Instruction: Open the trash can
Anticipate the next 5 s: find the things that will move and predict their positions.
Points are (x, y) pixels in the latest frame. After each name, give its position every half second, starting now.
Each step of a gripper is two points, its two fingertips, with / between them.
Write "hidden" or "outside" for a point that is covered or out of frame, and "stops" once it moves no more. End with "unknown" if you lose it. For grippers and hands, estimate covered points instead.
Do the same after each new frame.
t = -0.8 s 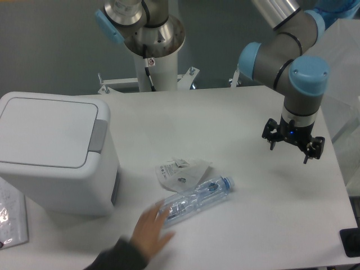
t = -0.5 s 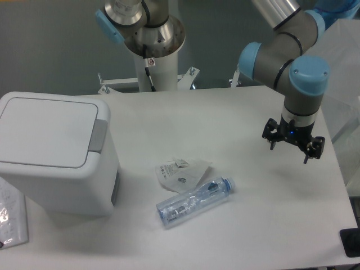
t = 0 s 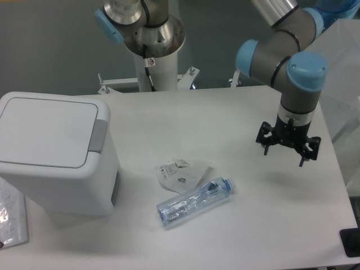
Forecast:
white trash can lid: (46, 132) (46, 132) (46, 132) (46, 132) (46, 132) (46, 132) (46, 132) (46, 132) (15, 110) (4, 114) (3, 115)
gripper: (300, 165)/(268, 153) (275, 168)/(239, 167) (237, 182)/(196, 180) (199, 169)/(155, 163) (157, 143)/(115, 135) (154, 148)/(113, 140) (145, 151)/(105, 142) (141, 150)/(100, 141) (141, 152)/(101, 143) (142, 151)/(100, 141) (215, 152)/(175, 146)

